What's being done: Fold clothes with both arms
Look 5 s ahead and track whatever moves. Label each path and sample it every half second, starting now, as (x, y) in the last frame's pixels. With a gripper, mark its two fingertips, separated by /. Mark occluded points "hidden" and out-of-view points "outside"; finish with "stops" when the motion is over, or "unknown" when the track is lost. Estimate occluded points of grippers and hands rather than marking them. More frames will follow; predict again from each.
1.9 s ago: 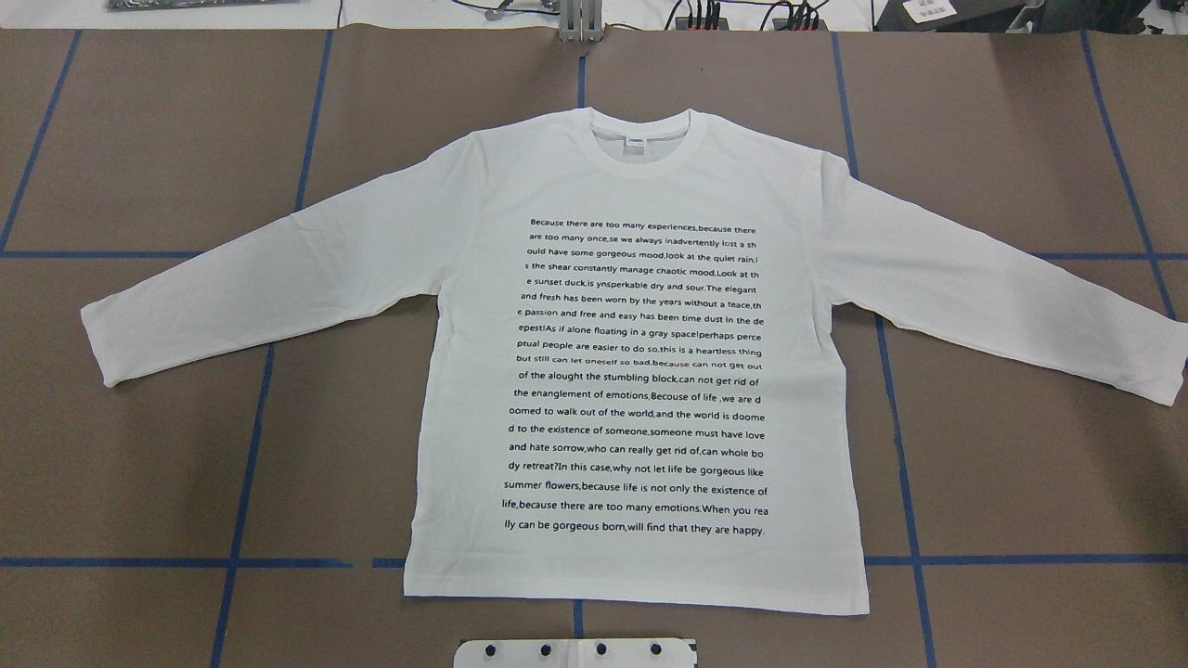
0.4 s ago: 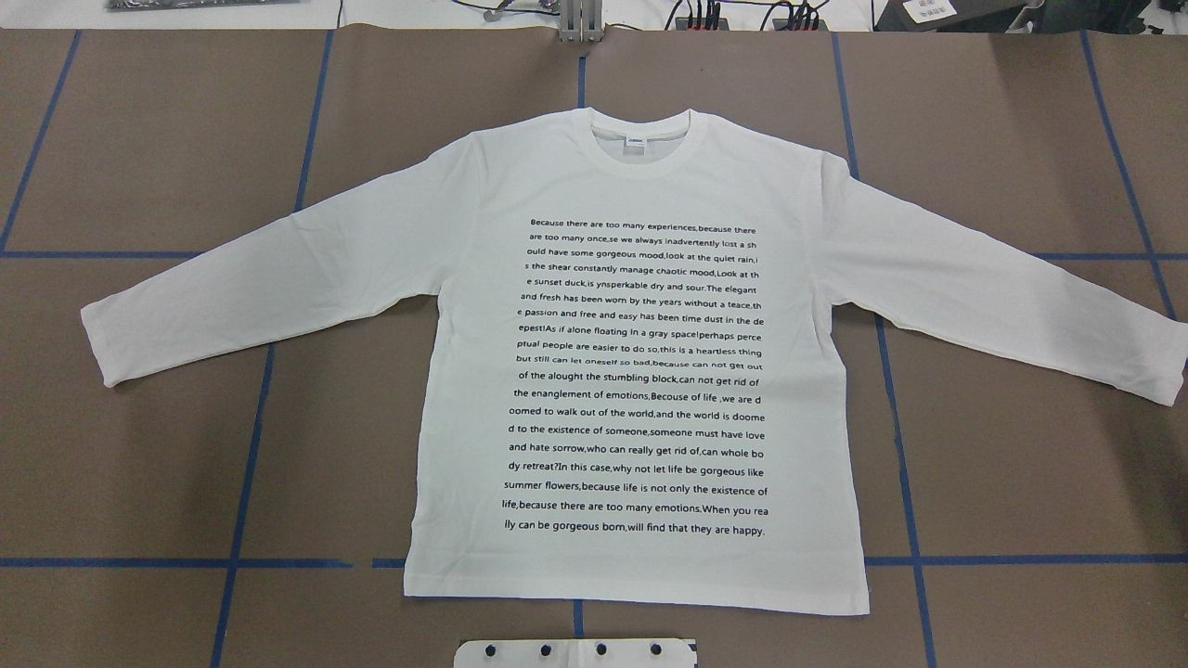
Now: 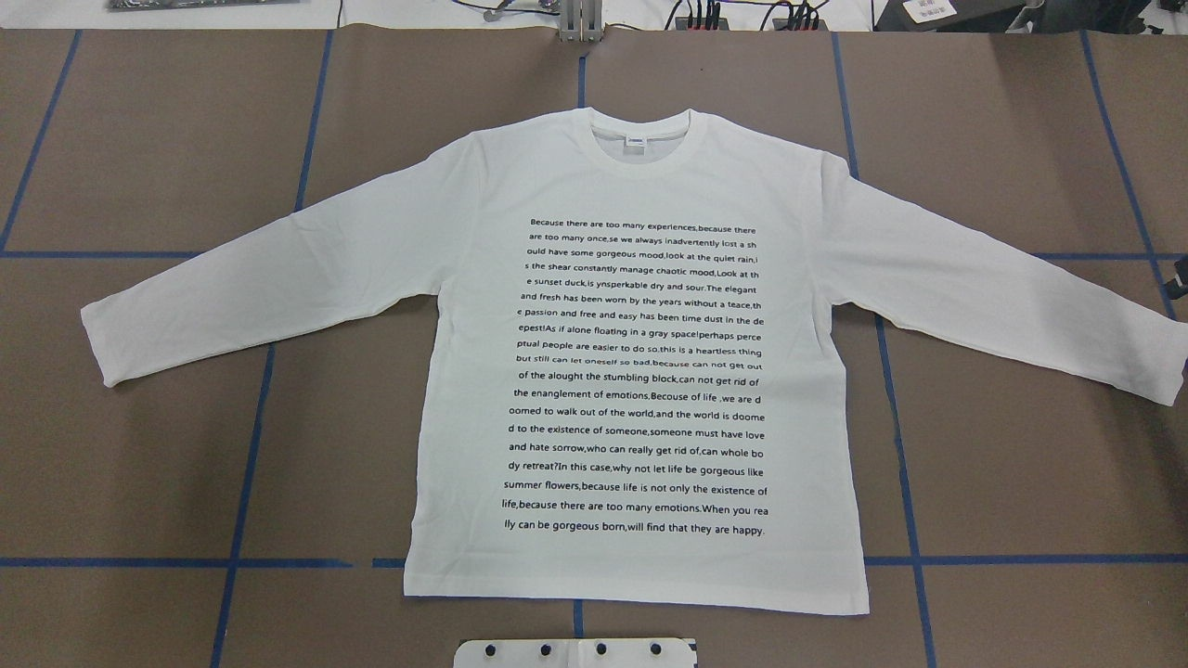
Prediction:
white long-sleeved shirt: (637, 354) (637, 354) (637, 354) (637, 354) (638, 353) (635, 353) (614, 353) (592, 354) (581, 355) stops
robot's left gripper: outside outside outside outside outside outside outside outside outside outside outside/(36, 201)
robot's right gripper: (1174, 295)/outside (1170, 306)/outside (1161, 326)/outside (1161, 336)/outside (1171, 327)/(1172, 327) (1111, 275)/(1113, 275) (843, 208)/(845, 209) (576, 194)/(578, 194) (476, 216)/(478, 217) (471, 226)/(474, 227) (432, 209)/(490, 234)

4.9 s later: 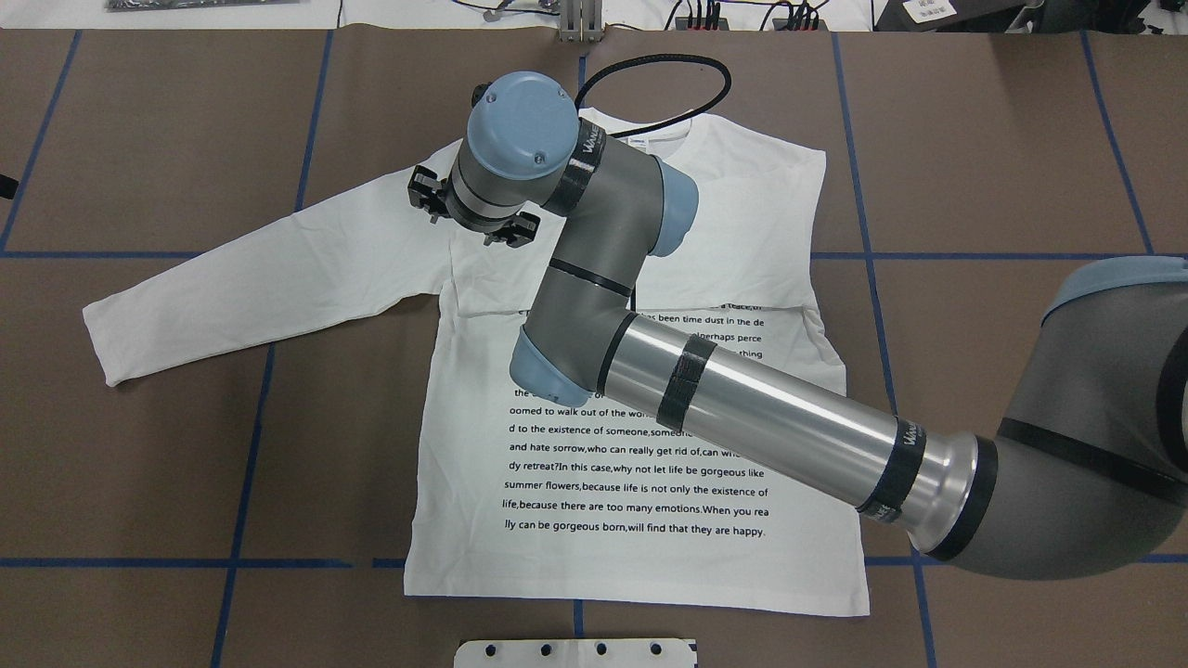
white long-sleeved shirt: (579, 356) (579, 356) (579, 356) (579, 356) (579, 356) (579, 356) (590, 356) (603, 358) (616, 362) (629, 366) (635, 367)
robot's left gripper: outside/(10, 193) (34, 241)/(95, 248) (62, 293)/(115, 294) (66, 305)/(110, 306) (82, 311)/(91, 311) (108, 294)/(109, 294) (174, 241)/(175, 241) (336, 166)/(336, 166) (560, 183)/(561, 183) (767, 238)/(767, 238) (816, 293)/(816, 293)
robot's right gripper: (443, 218)/(484, 235) (460, 188)/(527, 220) (532, 177)/(596, 210) (541, 175)/(605, 207) (541, 174)/(605, 207) (566, 179)/(629, 212) (691, 191)/(750, 223) (810, 225)/(871, 252) (926, 260)/(991, 278) (995, 270)/(1062, 283) (1003, 273)/(1071, 285)

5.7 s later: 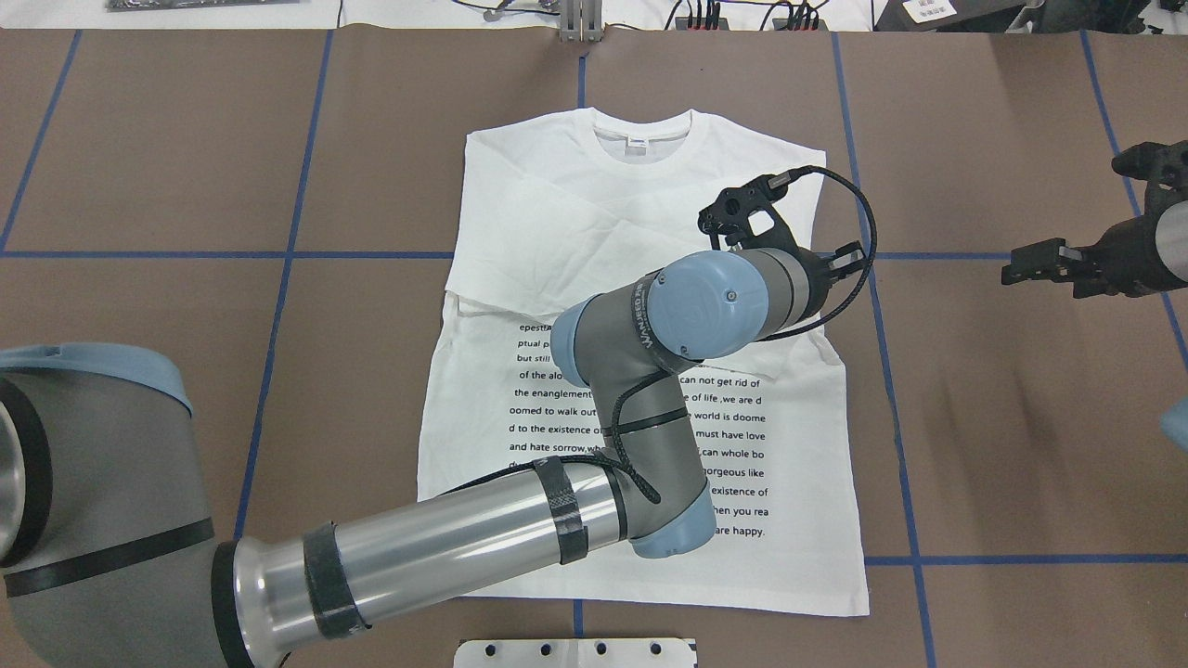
robot's left gripper: (827, 275)/(830, 273) (834, 271)/(878, 249) (730, 288)/(806, 253) (553, 286)/(633, 262) (476, 263)/(557, 244) (470, 262)/(551, 243) (464, 265)/(545, 246) (463, 268)/(543, 248) (461, 267)/(542, 248) (455, 272)/(535, 253) (431, 389)/(505, 367)
robot's right gripper: (1006, 277)/(1074, 290) (1000, 281)/(1065, 294) (931, 310)/(993, 337) (842, 384)/(898, 430) (814, 484)/(867, 538) (821, 543)/(871, 596) (829, 573)/(880, 624) (830, 591)/(879, 637) (841, 601)/(871, 629) (860, 610)/(860, 610) (857, 604)/(857, 604)

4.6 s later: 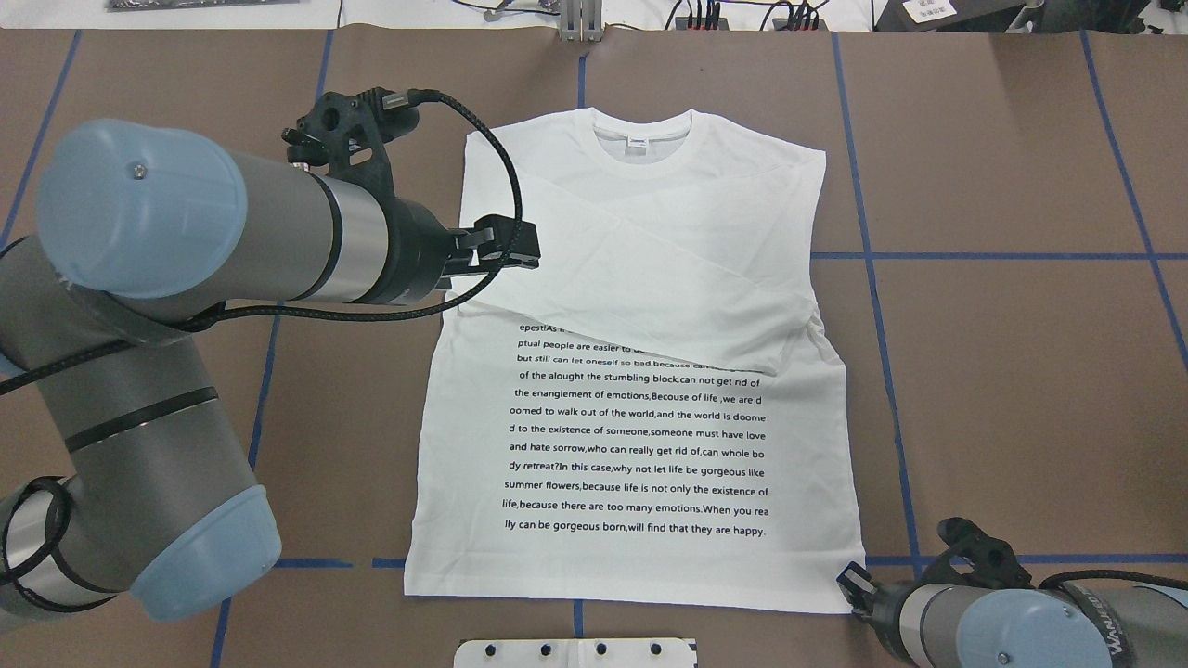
white long-sleeved shirt: (635, 367) (635, 367) (635, 367) (635, 367) (635, 367) (635, 367) (635, 367) (624, 395) (619, 406) (622, 372) (622, 324)
robot's left gripper: (452, 278)/(531, 258) (427, 416)/(500, 395) (407, 547)/(477, 526) (399, 600)/(460, 581) (399, 601)/(452, 585) (406, 594)/(434, 585) (415, 589)/(416, 589) (401, 639)/(402, 639) (397, 661)/(398, 661) (415, 504)/(416, 504) (420, 330)/(421, 330)
robot's right gripper: (860, 609)/(861, 609) (857, 603)/(857, 603) (857, 602)/(858, 602) (858, 600)/(859, 600) (858, 598)/(858, 598) (859, 595)/(859, 595) (858, 594)/(859, 595) (853, 621)/(853, 622) (856, 633)/(857, 633) (873, 517)/(873, 517) (836, 364)/(837, 365)

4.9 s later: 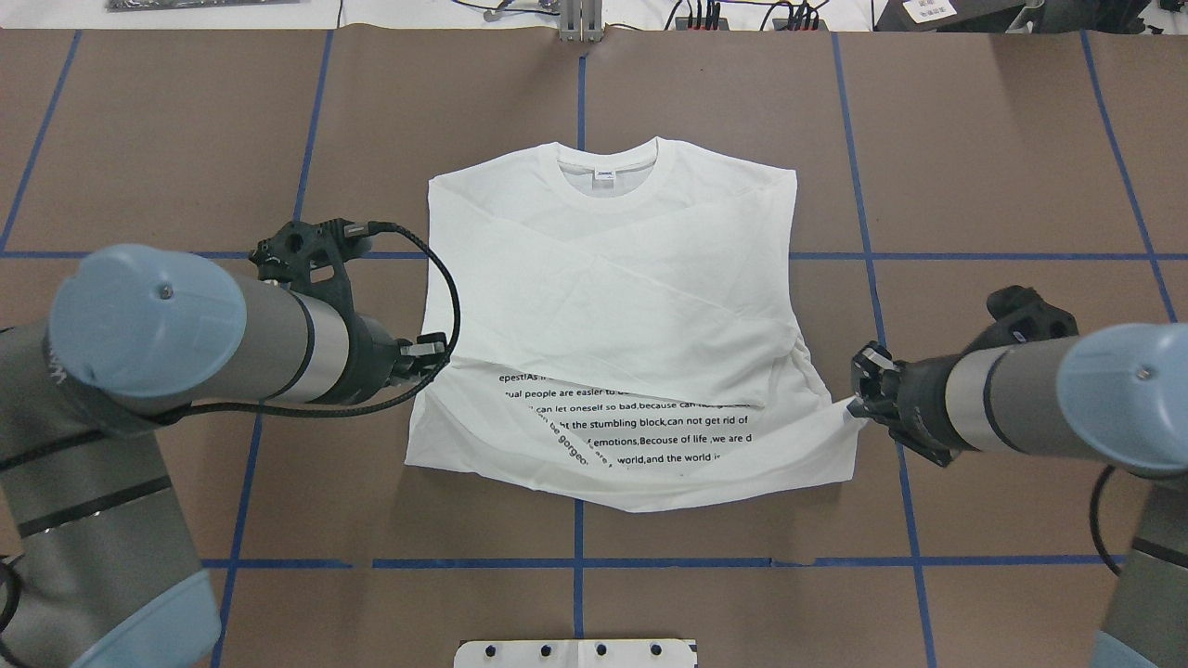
white long-sleeved shirt: (622, 330) (621, 310) (619, 289) (617, 276) stops
robot's left gripper: (425, 371)/(426, 371) (416, 264)/(417, 264) (424, 220)/(425, 220) (421, 205)/(422, 205) (423, 187)/(424, 187) (423, 185)/(424, 185) (411, 184)/(422, 183) (393, 166)/(433, 159) (379, 177)/(420, 169) stops
robot's right gripper: (856, 407)/(856, 407) (820, 283)/(821, 284) (814, 208)/(814, 208) (798, 165)/(798, 165) (797, 160)/(797, 160) (796, 162)/(796, 162) (790, 157)/(799, 165) (786, 177)/(806, 198) (795, 309)/(826, 341) (799, 350)/(826, 379) (813, 362)/(816, 366)

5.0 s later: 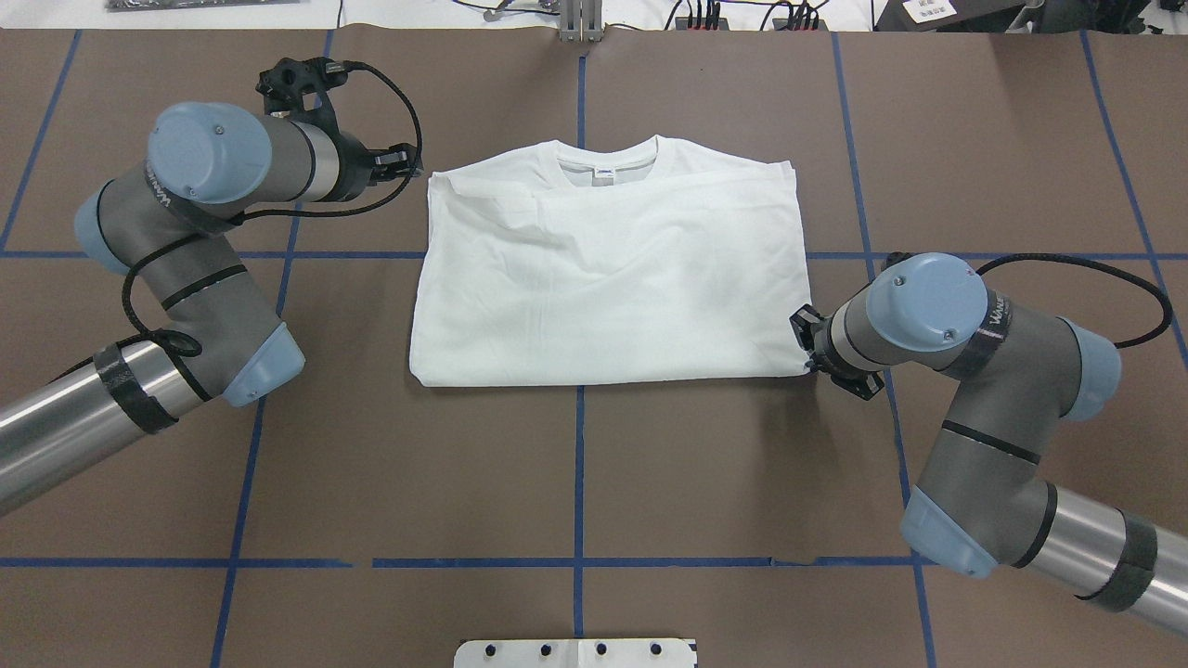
white long-sleeved shirt: (616, 269) (618, 271) (704, 392) (738, 463) (742, 473) (742, 473) (742, 473) (733, 466) (705, 441) (664, 395) (623, 349)
robot's left gripper: (375, 177)/(416, 169) (374, 173)/(415, 165) (390, 170)/(431, 162) (389, 222)/(439, 209) (416, 334)/(478, 308) (464, 456)/(527, 428) (481, 458)/(535, 434) (498, 443)/(518, 433) (475, 341)/(476, 341) (469, 194)/(470, 193) (498, 146)/(500, 145)
robot's right gripper: (813, 362)/(816, 366) (821, 380)/(822, 381) (846, 587)/(848, 588) outside (801, 531)/(872, 585) (788, 329)/(849, 383) (792, 308)/(854, 361) (794, 308)/(855, 360) (792, 308)/(853, 360) (790, 306)/(850, 358) (781, 302)/(841, 353)

